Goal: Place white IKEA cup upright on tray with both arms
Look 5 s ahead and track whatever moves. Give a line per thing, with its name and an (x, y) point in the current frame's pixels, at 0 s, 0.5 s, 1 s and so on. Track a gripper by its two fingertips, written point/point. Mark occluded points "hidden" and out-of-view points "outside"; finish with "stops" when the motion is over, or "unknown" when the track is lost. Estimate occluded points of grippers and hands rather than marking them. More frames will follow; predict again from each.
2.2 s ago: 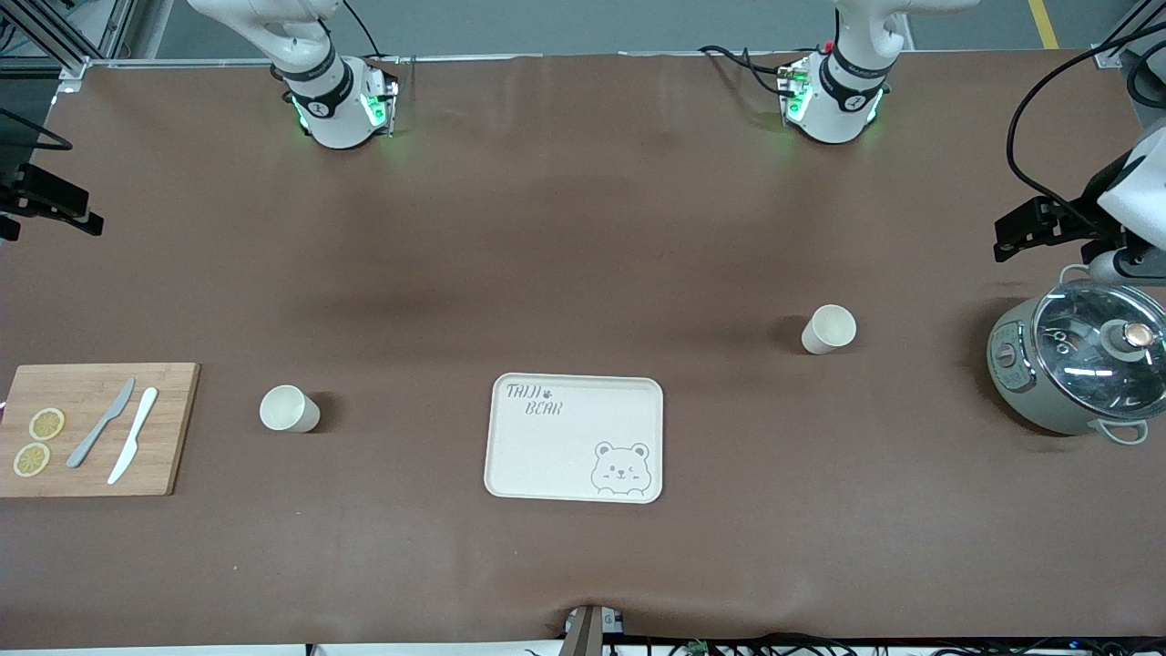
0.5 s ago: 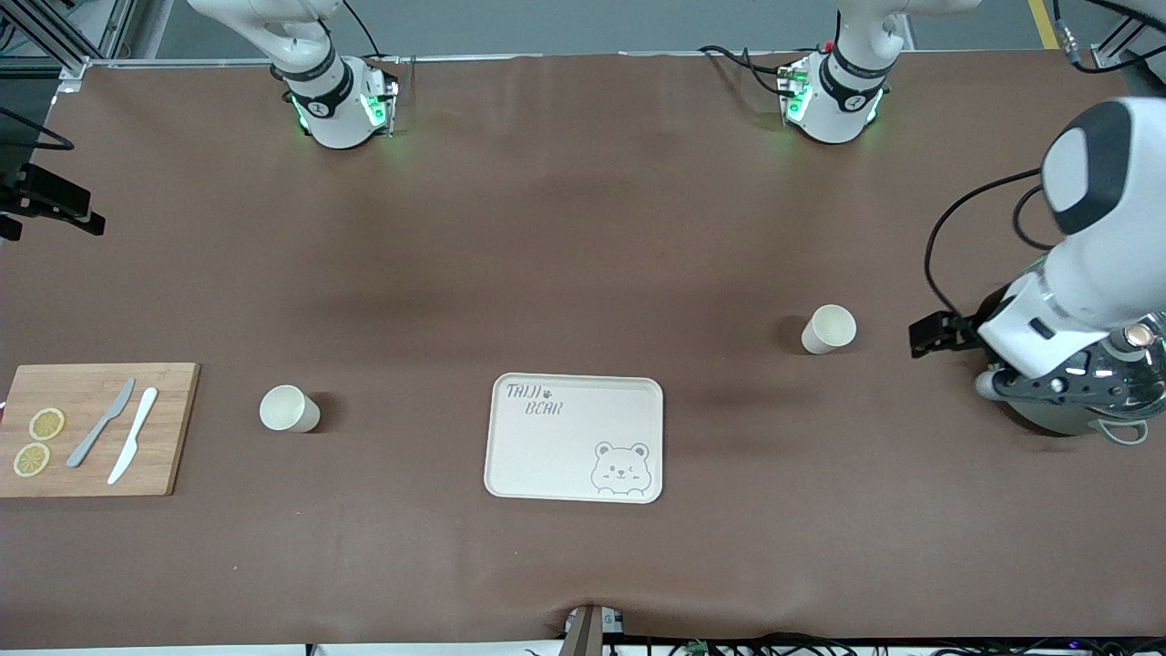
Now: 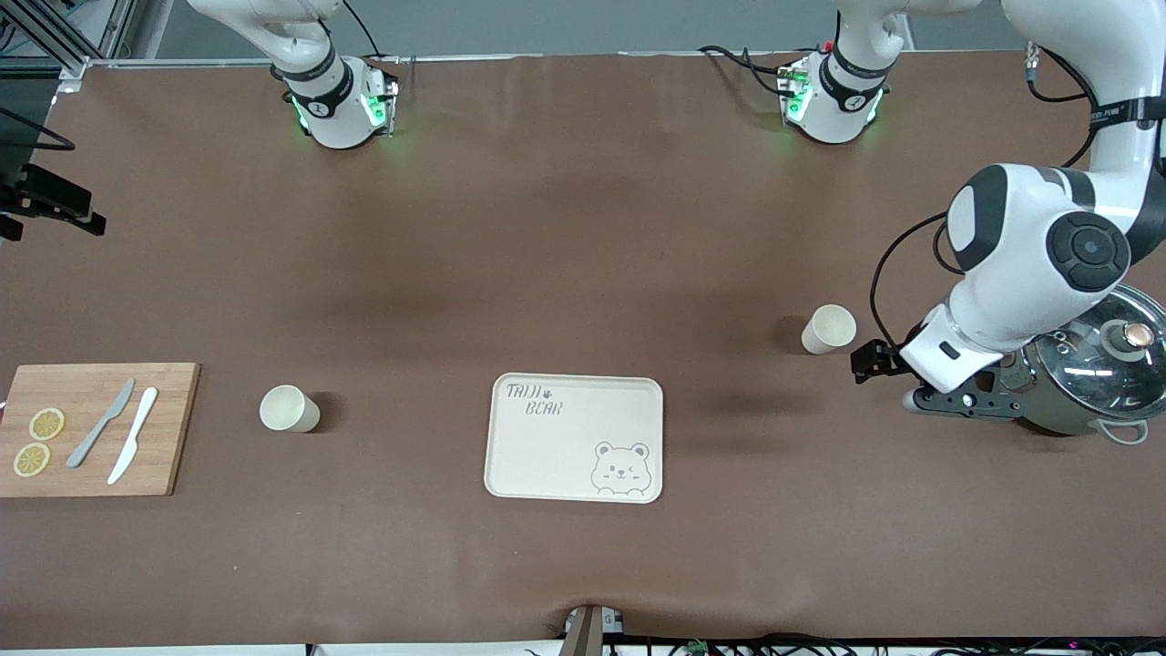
robot's left gripper: (859, 378)/(920, 384) (846, 375)/(902, 380) (834, 358)/(887, 362) (826, 348)/(877, 352) (835, 341)/(884, 345) (838, 335)/(887, 339) (835, 334)/(883, 338) (832, 335)/(880, 339) (830, 335)/(878, 339) (832, 334)/(870, 337) (846, 335)/(849, 335)
robot's right gripper: (26, 234)/(102, 229) (26, 234)/(103, 229) (27, 234)/(104, 229) (28, 234)/(105, 229) (29, 235)/(106, 229) (42, 239)/(117, 233) (76, 274)/(146, 268) (113, 305)/(178, 300) (140, 327)/(202, 323) (165, 343)/(221, 348) (186, 370)/(239, 376)

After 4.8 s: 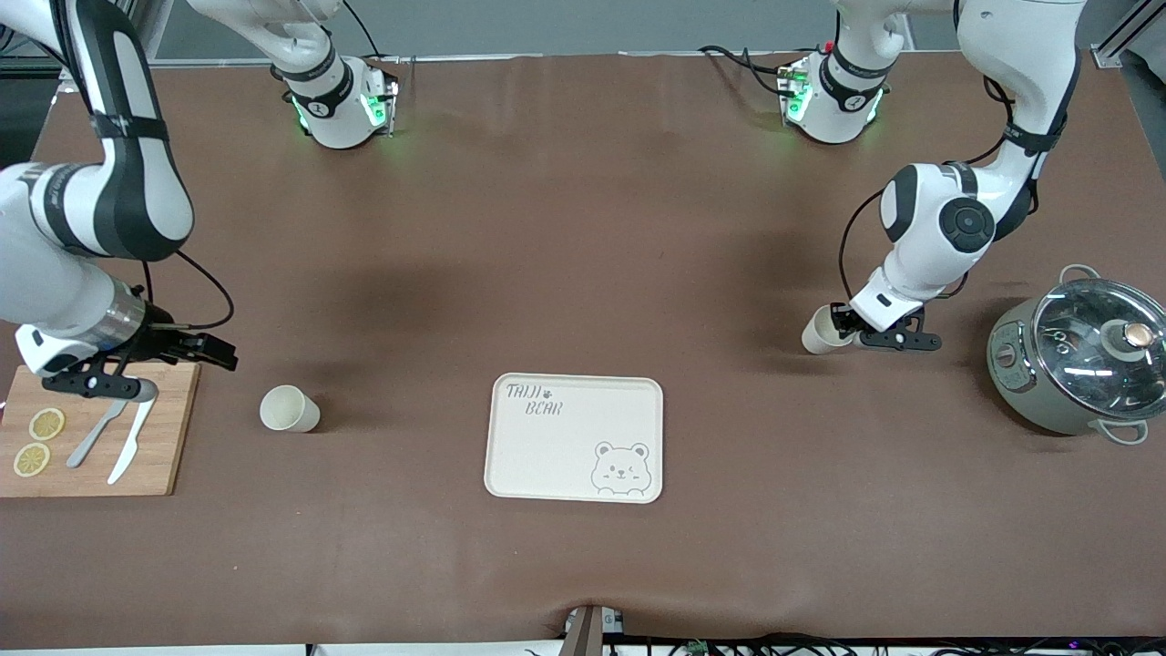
white cup: (827, 330) (832, 330) (821, 353) (793, 373) (763, 397) (718, 420) (668, 432) (635, 434) (618, 433) stops
robot's left gripper: (841, 335)/(856, 336) (846, 336)/(848, 336) (835, 359)/(837, 359) (809, 376)/(812, 376) (781, 402)/(784, 401) (735, 420)/(737, 420) (681, 433)/(684, 432) (651, 434)/(654, 434) (634, 432)/(637, 432) stops
robot's right gripper: (178, 360)/(232, 365) (199, 384)/(250, 390) (209, 396)/(259, 401) (218, 405)/(267, 410) (227, 405)/(275, 411) (237, 404)/(284, 409) (244, 406)/(290, 411) (245, 407)/(292, 411) (257, 410)/(285, 412) (268, 412)/(276, 412) (271, 414)/(273, 414)

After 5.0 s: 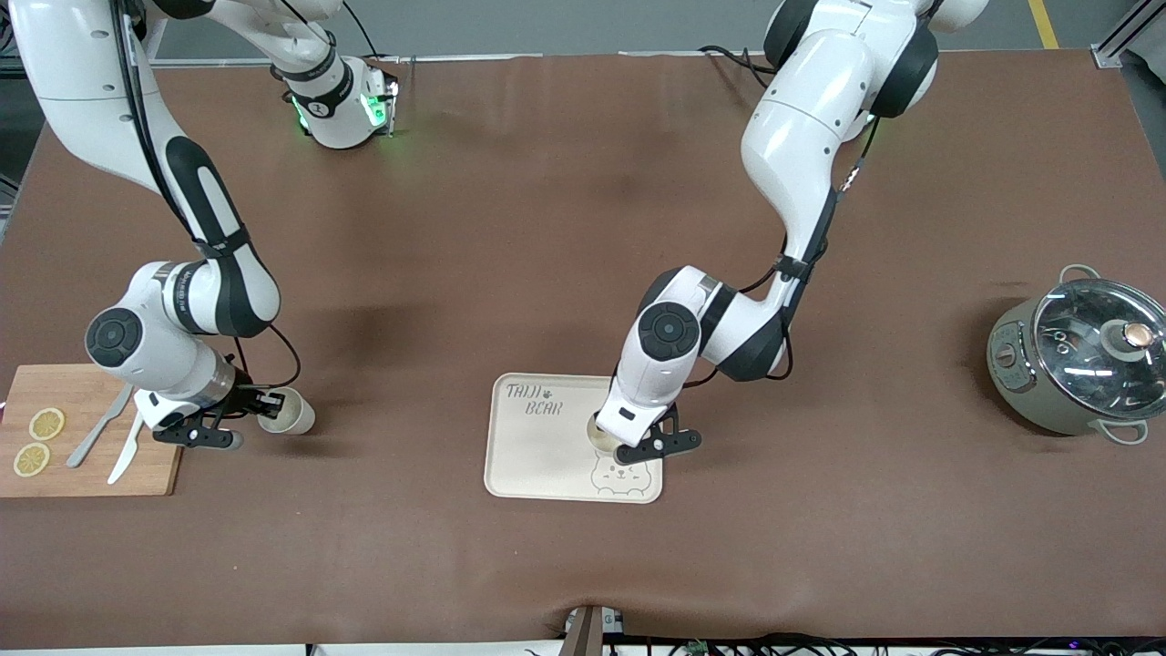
white cup: (286, 412) (284, 412) (279, 412) (322, 413) (381, 411) (455, 396) (505, 394) (525, 405) (523, 414) stops
robot's left gripper: (626, 431)/(628, 431) (626, 431)/(629, 431) (627, 431)/(630, 430) (627, 430)/(629, 430) (621, 435)/(634, 431) (611, 435)/(654, 420) (615, 416)/(661, 399) (643, 410)/(697, 392) (762, 435)/(822, 423) (882, 447)/(946, 442) (969, 445)/(1032, 447)
robot's right gripper: (271, 414)/(273, 414) (269, 415)/(272, 415) (262, 411)/(264, 411) (299, 414)/(301, 414) (362, 407)/(364, 408) (447, 387)/(449, 388) (501, 387)/(503, 388) (515, 396)/(517, 397) (514, 406)/(516, 407) (511, 413)/(513, 414) (511, 415)/(512, 416)

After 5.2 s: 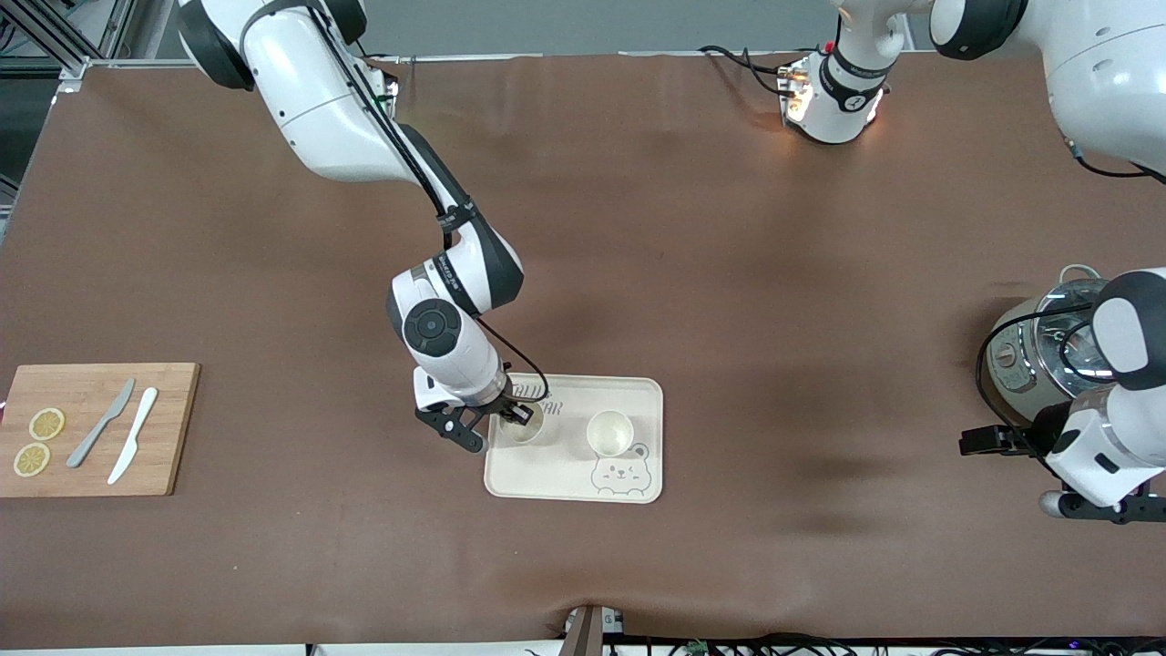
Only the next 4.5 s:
robot's left gripper: (966, 448)/(1028, 450) (942, 455)/(1004, 456) (954, 429)/(1019, 431) (989, 373)/(1060, 375) (1004, 300)/(1079, 303) (1016, 245)/(1092, 248) (1033, 251)/(1116, 253) (1027, 253)/(1108, 256) (1026, 242)/(1110, 249) (1024, 239)/(1109, 247)
robot's right gripper: (511, 415)/(513, 416) (506, 413)/(517, 419) (487, 405)/(527, 427) (480, 409)/(522, 432) (425, 393)/(475, 414) (325, 368)/(384, 384) (177, 351)/(243, 357) (73, 308)/(143, 312) (23, 251)/(101, 251) (21, 249)/(97, 249)

